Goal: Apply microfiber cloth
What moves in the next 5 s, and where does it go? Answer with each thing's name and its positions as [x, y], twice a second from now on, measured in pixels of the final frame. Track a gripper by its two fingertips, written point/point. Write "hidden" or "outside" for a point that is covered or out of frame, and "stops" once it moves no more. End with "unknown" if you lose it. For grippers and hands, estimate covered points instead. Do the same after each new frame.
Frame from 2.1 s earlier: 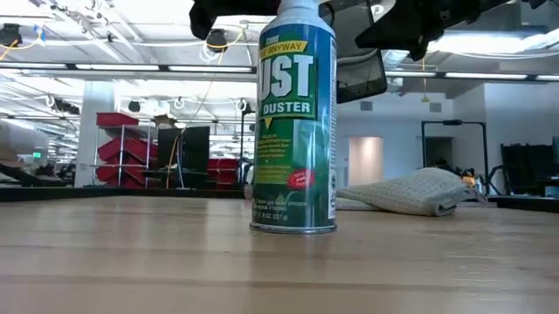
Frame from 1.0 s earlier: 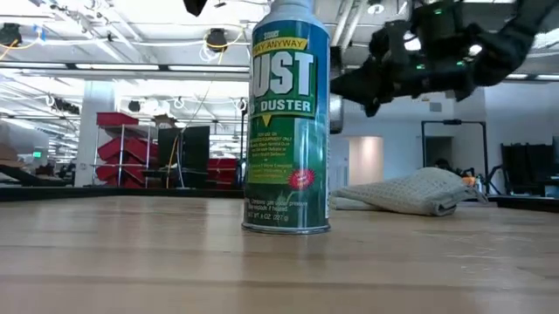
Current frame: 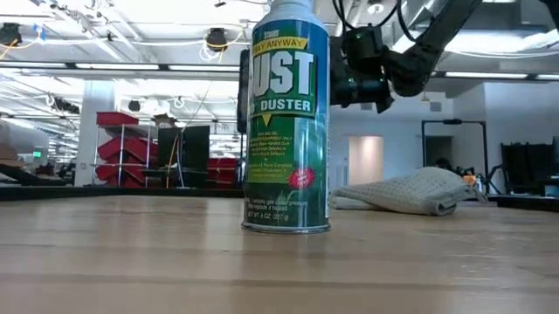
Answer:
black smartphone: [260, 92] [261, 96] [262, 98] [262, 99] [262, 99] [262, 99] [278, 99] [294, 98] [310, 98] [314, 95] [319, 92]
right gripper: [267, 90]/[271, 92] [268, 93]/[272, 95] [269, 95]/[272, 97] [269, 97]/[273, 99] [269, 97]/[273, 99] [269, 97]/[273, 99] [284, 96]/[288, 97] [299, 94]/[303, 96] [314, 93]/[318, 95] [318, 91]/[322, 93] [322, 88]/[326, 91]

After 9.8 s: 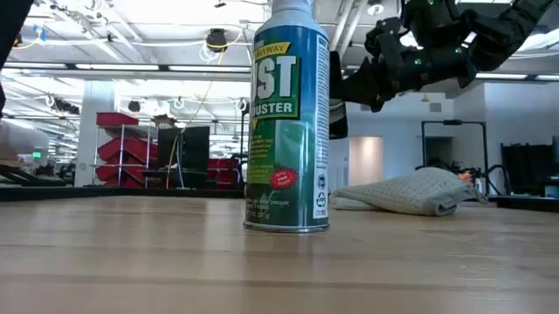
black smartphone: [324, 96] [324, 98] [324, 98] [326, 85] [343, 78] [379, 86] [402, 91] [408, 93] [414, 94] stops
grey microfiber cloth: [411, 193] [411, 193] [411, 193] [411, 193] [411, 193] [411, 193] [411, 193] [411, 193] [411, 193] [408, 193] [406, 177]
left gripper: outside outside outside outside outside outside [352, 85]/[332, 73] [364, 136]/[354, 119] [375, 186]/[376, 166] [382, 200]/[385, 186] [386, 172]/[389, 166]
right gripper: [328, 92]/[332, 94] [328, 92]/[332, 95] [328, 92]/[332, 95] [331, 80]/[335, 83] [348, 73]/[351, 76] [383, 81]/[386, 84] [406, 87]/[409, 90] [411, 89]/[415, 91] [417, 90]/[420, 93] stops

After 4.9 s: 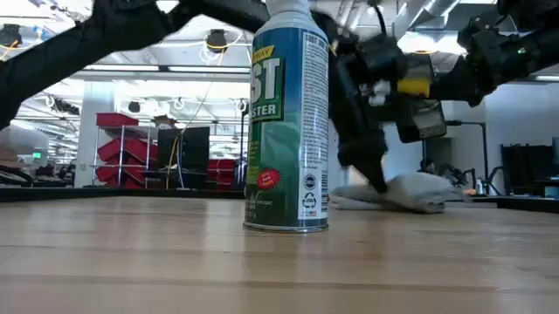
black smartphone: [418, 98] [415, 85] [397, 63] [394, 61] [394, 65] [395, 70] [397, 78] [396, 72] [394, 59] [395, 52] [397, 49]
grey microfiber cloth: [404, 193] [411, 113] [409, 61] [405, 51] [407, 47] [412, 57] [412, 65] [412, 59] [384, 52] [350, 51] [364, 54]
left gripper: [384, 193]/[387, 187] [395, 91]/[398, 85] [393, 44]/[397, 38] [391, 42]/[395, 36] [397, 39]/[401, 33] [408, 50]/[411, 44] [410, 59]/[412, 53] [410, 52]/[412, 46] [397, 30]/[396, 26] [381, 12]/[375, 9] [384, 26]/[381, 22]
right gripper: [422, 92]/[425, 95] [419, 80]/[423, 83] [404, 58]/[407, 61] [400, 58]/[404, 60] [400, 61]/[404, 64] [401, 65]/[405, 68] [403, 73]/[406, 76] [402, 68]/[406, 70] [400, 56]/[403, 59] [400, 49]/[404, 52] [401, 48]/[405, 50]

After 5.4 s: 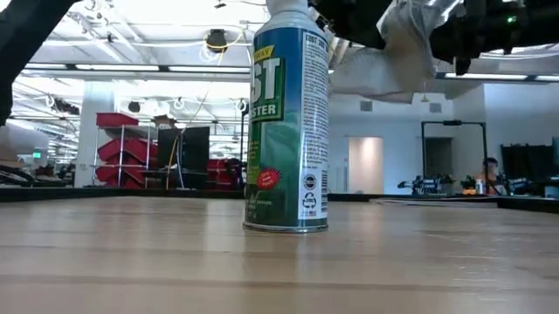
black smartphone: [393, 47] [396, 45] [396, 41] [401, 48] [402, 51] [405, 61] [406, 65] [406, 66] [406, 66] [407, 68] [409, 76]
grey microfiber cloth: [390, 54] [405, 66] [390, 24] [374, 35] [315, 16] [242, 65] [202, 122] [191, 116] [185, 95] [165, 82] [144, 178]
left gripper: [385, 48]/[390, 42] [397, 62]/[400, 56] [379, 20]/[383, 15] [354, 20]/[357, 15] outside [211, 56]/[213, 51] [184, 91]/[187, 87] [167, 88]/[170, 83] [155, 73]/[157, 68] [136, 52]/[135, 43] [149, 42]/[130, 13]
right gripper: [399, 45]/[403, 48] [401, 44]/[404, 46] [401, 40]/[404, 43] [405, 46]/[408, 49] [407, 49]/[410, 51] [409, 58]/[413, 61] [410, 61]/[413, 64] [410, 62]/[413, 64] [410, 63]/[413, 65] [410, 64]/[414, 67] [412, 72]/[415, 74]

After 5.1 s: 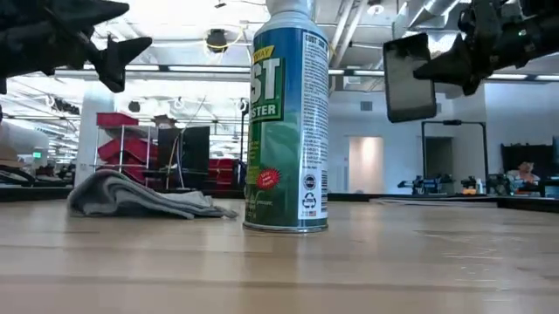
black smartphone: [410, 78] [420, 93] [425, 135] [439, 173] [451, 195] [460, 212] stops
left gripper: [152, 40]/[129, 7] [148, 17]/[109, 0] [148, 17]/[110, 0] [148, 18]/[110, 0] [148, 27]/[119, 3] [148, 36]/[127, 9] [148, 44]/[132, 25] [147, 53]/[137, 42] [148, 61]/[142, 55] [151, 68]/[146, 64] [151, 70]/[147, 65]
right gripper: [412, 73]/[416, 76] [423, 86]/[426, 89] [425, 127]/[429, 130] [429, 154]/[425, 142] [427, 146]/[425, 138] [427, 137]/[425, 132] [429, 122]/[429, 118] [431, 107]/[433, 104] [431, 99]/[434, 97] [428, 102]/[430, 100] [427, 102]/[430, 100]

